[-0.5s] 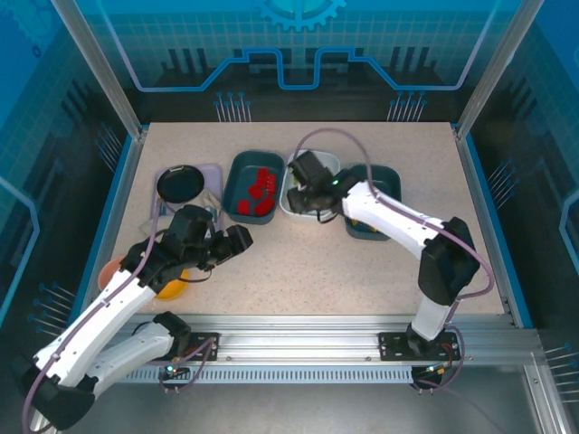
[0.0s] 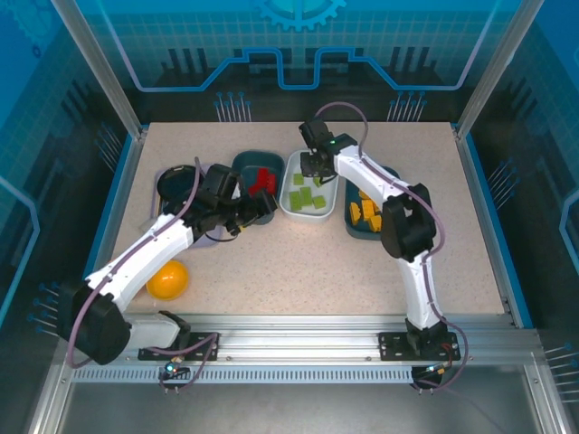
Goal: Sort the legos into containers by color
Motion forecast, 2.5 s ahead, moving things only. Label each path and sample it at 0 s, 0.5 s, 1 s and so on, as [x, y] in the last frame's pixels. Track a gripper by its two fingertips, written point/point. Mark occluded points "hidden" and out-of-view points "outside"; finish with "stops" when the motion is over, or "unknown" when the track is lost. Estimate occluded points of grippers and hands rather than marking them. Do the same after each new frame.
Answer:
robot's left gripper: [252, 221]/[273, 208] [255, 205]/[275, 192] [252, 198]/[272, 184] [213, 202]/[242, 188] [167, 230]/[202, 227] [169, 228]/[201, 221]
robot's right gripper: [309, 170]/[318, 169] [305, 167]/[315, 168] [306, 165]/[323, 166] [367, 168]/[405, 173] [394, 223]/[429, 223] [378, 209]/[410, 206]

